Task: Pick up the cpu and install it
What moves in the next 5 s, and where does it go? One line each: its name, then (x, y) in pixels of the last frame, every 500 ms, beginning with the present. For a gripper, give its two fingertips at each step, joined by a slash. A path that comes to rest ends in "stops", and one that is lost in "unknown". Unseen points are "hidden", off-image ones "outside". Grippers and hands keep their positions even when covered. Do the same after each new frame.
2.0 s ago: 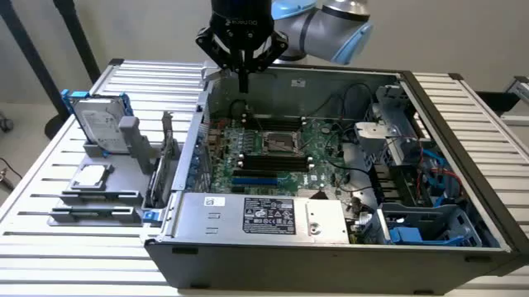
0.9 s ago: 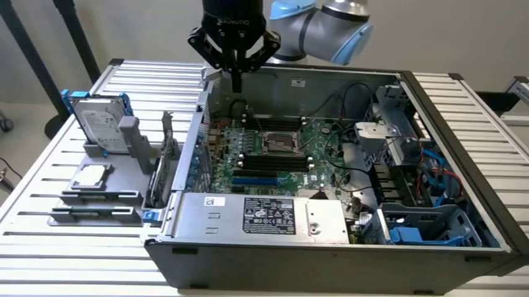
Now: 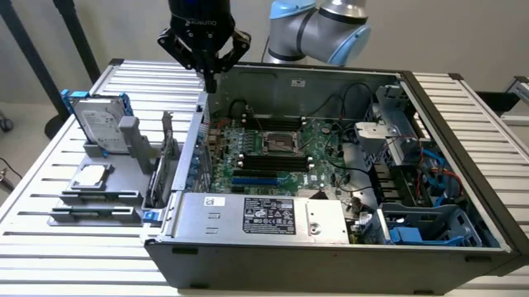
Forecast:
gripper: (213, 91)/(213, 91) (199, 91)/(199, 91) (185, 92)/(185, 92) (172, 94)/(171, 94) (158, 96)/(158, 96) (145, 99)/(145, 99) (132, 102)/(132, 102) (120, 104)/(119, 104) (107, 107)/(106, 107) (94, 109)/(94, 109) (82, 111)/(81, 111)

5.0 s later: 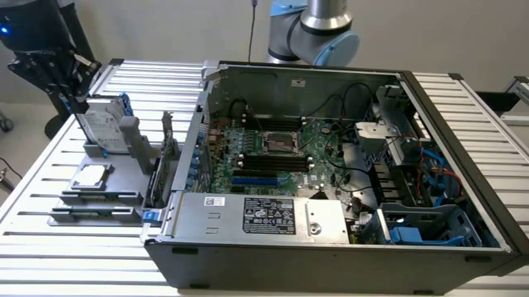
gripper: (82, 111)/(81, 111) (69, 113)/(69, 113) (69, 113)/(68, 113) (69, 113)/(68, 113) (69, 113)/(68, 113) (76, 113)/(61, 112) (81, 113)/(53, 111) (84, 116)/(53, 114) (85, 121)/(54, 119) (84, 128)/(53, 126) (83, 135)/(51, 133)

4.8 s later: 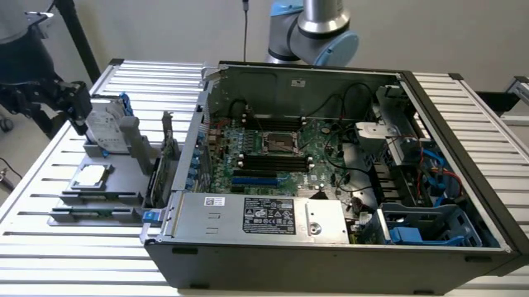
gripper: (83, 132)/(51, 130) (84, 138)/(52, 136) (86, 141)/(54, 140) (88, 145)/(57, 144) (90, 148)/(59, 147) (92, 151)/(61, 151) (94, 154)/(64, 154) (97, 157)/(67, 157) (99, 160)/(70, 160) (101, 163)/(72, 163) (103, 166)/(74, 166)

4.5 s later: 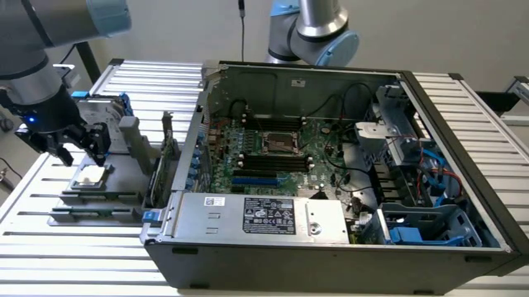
gripper: (101, 163)/(72, 163) (103, 166)/(74, 166) (104, 169)/(76, 169) (104, 170)/(76, 170) (104, 171)/(76, 171) (105, 172)/(76, 172) (105, 173)/(77, 173) (106, 175)/(77, 174) stops

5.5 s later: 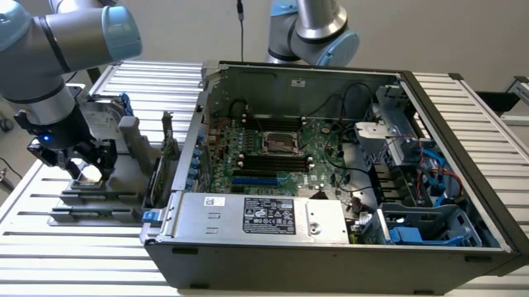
square silver CPU: (90, 175) (91, 175) (91, 175) (91, 175) (89, 171) (85, 166) (80, 158) (76, 150) (72, 141) (73, 132) (76, 122)
gripper: (107, 177)/(79, 176) (107, 177)/(79, 176) (105, 177)/(82, 177) (105, 177)/(82, 177) (104, 175)/(81, 175) (100, 169)/(76, 169) (95, 162)/(71, 161) (91, 154)/(66, 153) (88, 146)/(62, 145) (88, 137)/(61, 136) (92, 128)/(64, 127)

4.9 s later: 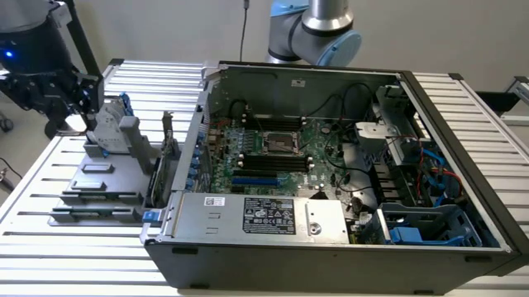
square silver CPU: (75, 124) (81, 114) (88, 105) (98, 98) (112, 92) (123, 92) (142, 92) (157, 92) (173, 92) (189, 90) (205, 89)
gripper: (91, 129)/(63, 129) (97, 120)/(68, 119) (105, 110)/(75, 108) (115, 100)/(84, 99) (128, 96)/(96, 94) (142, 95)/(111, 93) (157, 95)/(126, 93) (172, 95)/(141, 94) (187, 95)/(157, 94) (202, 95)/(172, 93) (218, 93)/(188, 92)

